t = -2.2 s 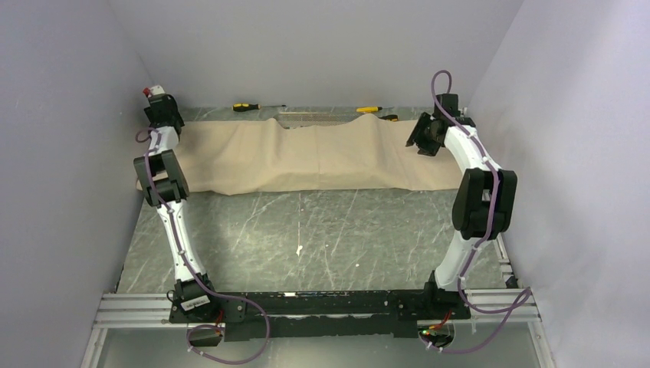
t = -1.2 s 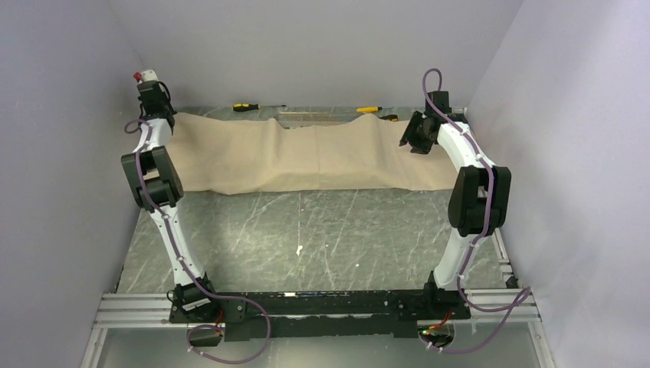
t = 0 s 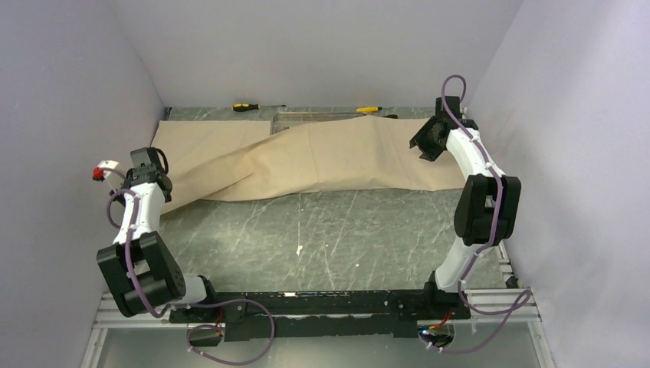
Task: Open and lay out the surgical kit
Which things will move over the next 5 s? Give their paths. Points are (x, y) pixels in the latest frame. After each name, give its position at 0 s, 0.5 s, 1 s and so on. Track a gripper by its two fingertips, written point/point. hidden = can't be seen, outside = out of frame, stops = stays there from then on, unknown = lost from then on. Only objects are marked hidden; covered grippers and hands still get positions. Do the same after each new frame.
beige cloth wrap: (313, 161) (311, 164) (311, 166) (311, 166) (311, 167) (311, 170) (314, 173) (317, 179) (318, 184) stops
robot's left gripper: (131, 214)/(131, 214) (137, 248)/(137, 248) (140, 257)/(140, 257) (141, 257)/(141, 257) (138, 255)/(138, 255) (129, 245)/(129, 245) (133, 255)/(133, 255) (126, 259)/(126, 259) stops
robot's right gripper: (412, 148)/(421, 156) (404, 120)/(420, 133) (385, 113)/(402, 119) (382, 125)/(396, 129) (398, 139)/(398, 139) (422, 166)/(422, 166) (430, 223)/(430, 223) (423, 252)/(423, 252) (448, 232)/(460, 243) (457, 244)/(463, 251) (453, 242)/(459, 248)

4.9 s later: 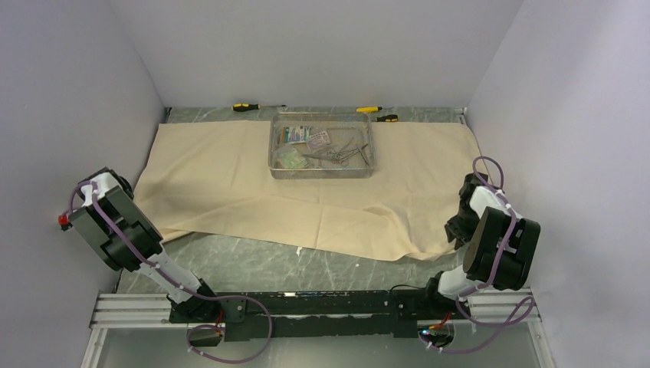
robot's right gripper: (453, 242)/(458, 248) (458, 241)/(465, 251) (461, 243)/(465, 249) (467, 243)/(472, 250) (463, 243)/(467, 249) (462, 243)/(464, 246) (467, 235)/(467, 235) (472, 218)/(472, 218) (458, 227)/(470, 239) (469, 231)/(476, 242) (472, 228)/(481, 242)

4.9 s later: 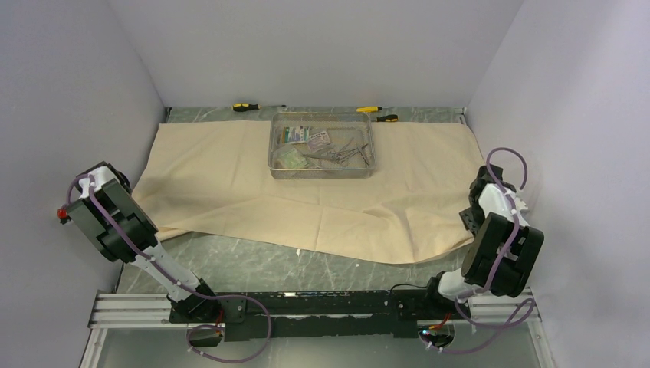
beige cloth wrap: (320, 189) (320, 189) (320, 189) (321, 189) (320, 195) (319, 202) stops
robot's left gripper: (121, 253)/(121, 253) (122, 252)/(122, 252) (122, 252)/(122, 252) (125, 251)/(125, 251) (118, 250)/(118, 250) (107, 273)/(110, 252) (133, 272)/(137, 247) (150, 272)/(153, 247) (157, 264)/(157, 257) (143, 263)/(143, 263) (168, 250)/(174, 229)
robot's right gripper: (470, 230)/(480, 244) (479, 234)/(485, 243) (470, 238)/(477, 248) (479, 252)/(479, 252) (490, 265)/(490, 265) (498, 271)/(498, 271) (498, 271)/(498, 271) (495, 267)/(495, 267) (490, 262)/(490, 262) (491, 266)/(491, 267) (483, 255)/(483, 255)

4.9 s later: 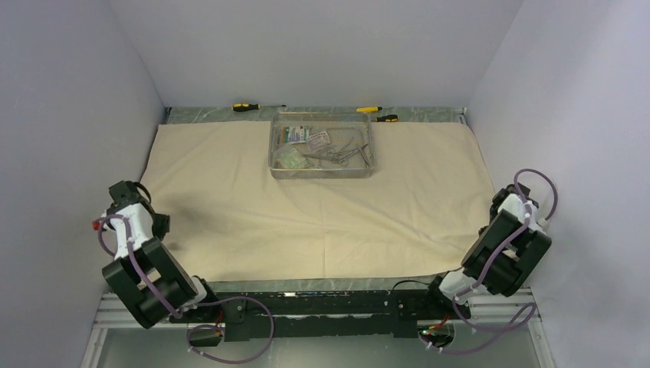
robot's left gripper: (161, 249)/(165, 233) (172, 255)/(182, 228) (167, 248)/(181, 222) (177, 260)/(188, 234) (182, 263)/(188, 247) (182, 255)/(182, 255) (176, 256)/(176, 256) (161, 261)/(171, 239) (168, 221)/(185, 200) (176, 174)/(195, 163) (171, 170)/(190, 162)
robot's right gripper: (486, 258)/(486, 258) (480, 260)/(482, 266) (475, 225)/(486, 244) (404, 205)/(419, 214) (401, 208)/(417, 216) (410, 211)/(427, 221) (422, 239)/(437, 252) (427, 236)/(440, 249) (394, 220)/(413, 229) (395, 198)/(414, 207) (397, 185)/(416, 195)

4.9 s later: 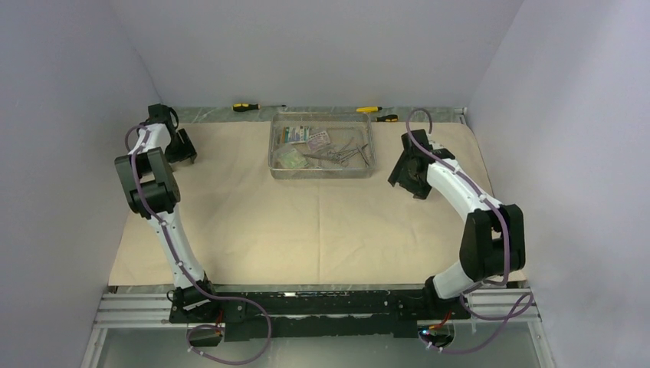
robot's left gripper: (172, 171)/(192, 162) (162, 164)/(182, 157) (158, 162)/(178, 155) (157, 150)/(172, 146) (163, 148)/(176, 143) (158, 145)/(171, 140) (154, 147)/(177, 139) (150, 120)/(174, 107) (166, 153)/(187, 137) (158, 142)/(178, 126) (154, 136)/(176, 119)
robot's right gripper: (396, 185)/(415, 195) (404, 181)/(421, 190) (412, 175)/(430, 184) (413, 169)/(430, 178) (412, 170)/(428, 179) (411, 165)/(426, 175) (415, 162)/(430, 172) (431, 196)/(447, 212) (434, 231)/(452, 254) (444, 241)/(456, 267) (461, 179)/(477, 205)

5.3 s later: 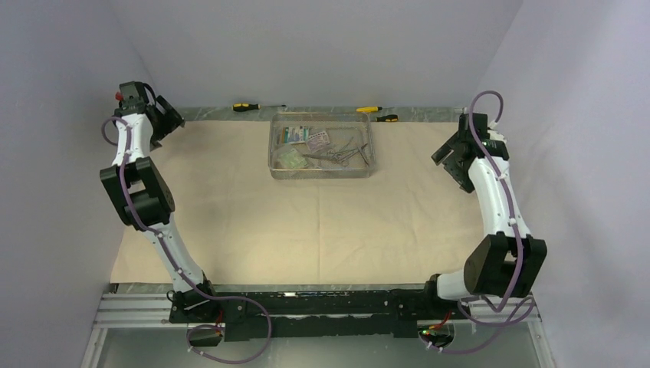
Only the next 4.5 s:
robot's left gripper: (162, 144)/(182, 126) (182, 191)/(196, 170) (164, 231)/(176, 206) (153, 264)/(156, 243) (163, 276)/(161, 260) (163, 281)/(158, 267) (158, 287)/(154, 277) (156, 292)/(154, 286) (145, 269)/(144, 258) (152, 239)/(156, 221)
robot's right gripper: (441, 165)/(463, 186) (428, 180)/(450, 196) (421, 199)/(441, 216) (417, 199)/(435, 217) (418, 197)/(435, 215) (424, 202)/(441, 221) (433, 230)/(444, 251) (443, 238)/(453, 257) (450, 145)/(466, 162) (440, 136)/(461, 142)

